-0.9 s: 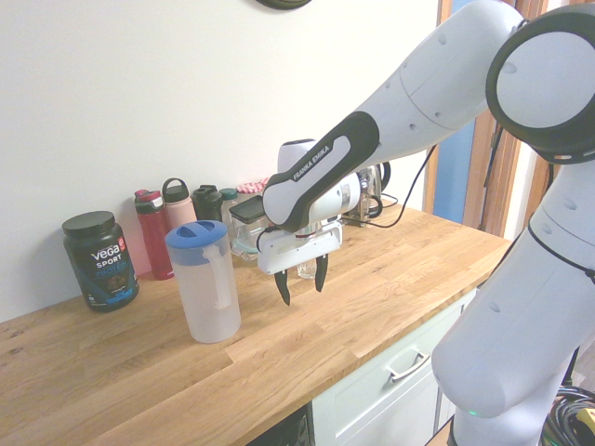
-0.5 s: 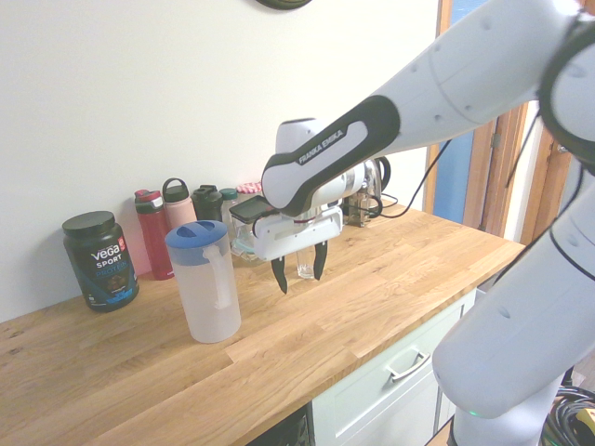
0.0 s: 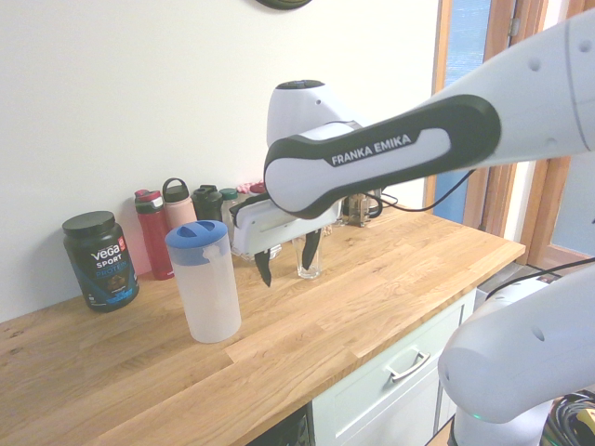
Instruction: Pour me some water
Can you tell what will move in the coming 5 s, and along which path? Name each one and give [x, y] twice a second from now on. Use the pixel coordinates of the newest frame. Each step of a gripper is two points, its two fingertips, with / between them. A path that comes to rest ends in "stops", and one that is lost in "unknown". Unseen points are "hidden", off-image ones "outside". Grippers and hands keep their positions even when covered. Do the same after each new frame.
translucent pitcher with blue lid: [205, 282] [205, 282] [205, 282] [205, 282] [205, 282] [211, 277] [241, 267] [314, 254] [363, 240] [367, 218] [358, 206]
robot gripper: [269, 286]/[306, 269] [220, 291]/[265, 276] [198, 284]/[241, 269] [201, 281]/[229, 270] [207, 279]/[219, 273] [222, 273]/[230, 269] [257, 256]/[267, 252] [333, 237]/[341, 232] [385, 221]/[390, 217] [386, 200]/[390, 197] [373, 185]/[377, 182]

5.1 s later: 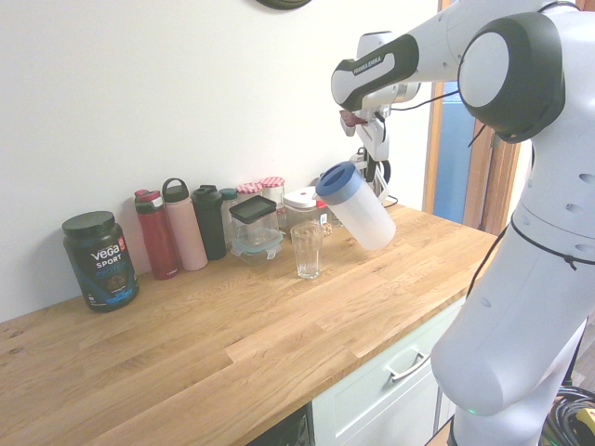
translucent pitcher with blue lid: [356, 205] [351, 209] [353, 209] [351, 206] [352, 192] [353, 196] [367, 212] [357, 223] [298, 234] [229, 262] [202, 271]
robot gripper: [369, 182]/[374, 179] [360, 188]/[364, 186] [357, 190]/[362, 187] [357, 186]/[361, 184] [369, 170]/[374, 167] [373, 178]/[378, 175] [386, 199]/[392, 196] [374, 213]/[382, 210] [318, 224]/[328, 219] [246, 259]/[256, 254] [213, 266]/[223, 262]

